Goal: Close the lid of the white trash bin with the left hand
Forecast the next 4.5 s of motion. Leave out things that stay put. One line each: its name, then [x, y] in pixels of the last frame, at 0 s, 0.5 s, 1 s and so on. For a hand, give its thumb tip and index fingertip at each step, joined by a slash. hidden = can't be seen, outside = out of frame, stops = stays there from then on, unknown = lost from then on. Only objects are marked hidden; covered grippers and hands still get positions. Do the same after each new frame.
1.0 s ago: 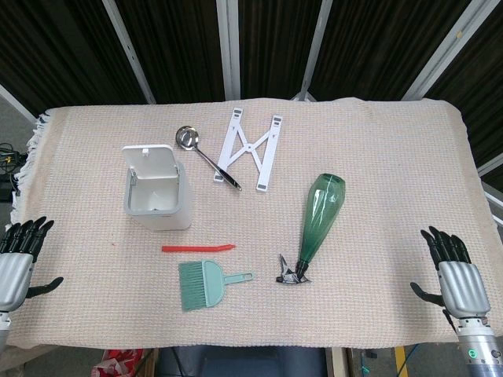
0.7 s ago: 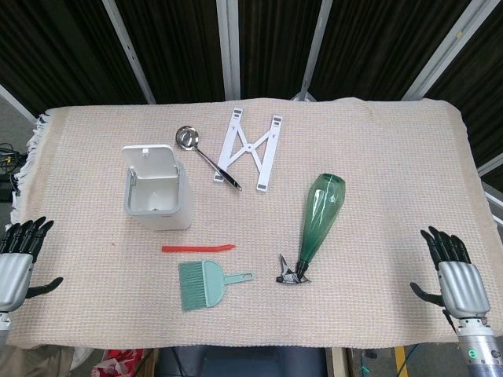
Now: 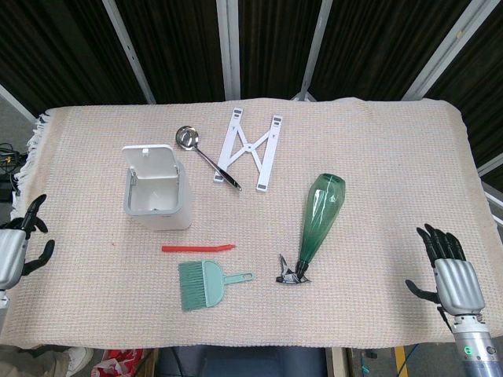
white trash bin lid: [151, 161] [151, 161] [151, 161] [151, 161] [151, 165] [152, 182] [154, 187] stops
left robot hand: [52, 241]/[45, 196] [80, 189]/[89, 152] [113, 157]/[125, 123] [134, 156]/[146, 141] [139, 171]/[154, 159] [136, 197]/[152, 188] [141, 210]/[155, 200] [142, 210]/[157, 198] [140, 215]/[153, 182] [118, 250]/[124, 188]
right robot hand: [406, 281]/[417, 229] [407, 280]/[420, 228] [412, 279]/[428, 227] [413, 279]/[429, 227] [413, 280]/[428, 227] [411, 280]/[426, 228] [412, 280]/[427, 228] [413, 280]/[429, 228] [414, 280]/[430, 228] [417, 281]/[431, 229]

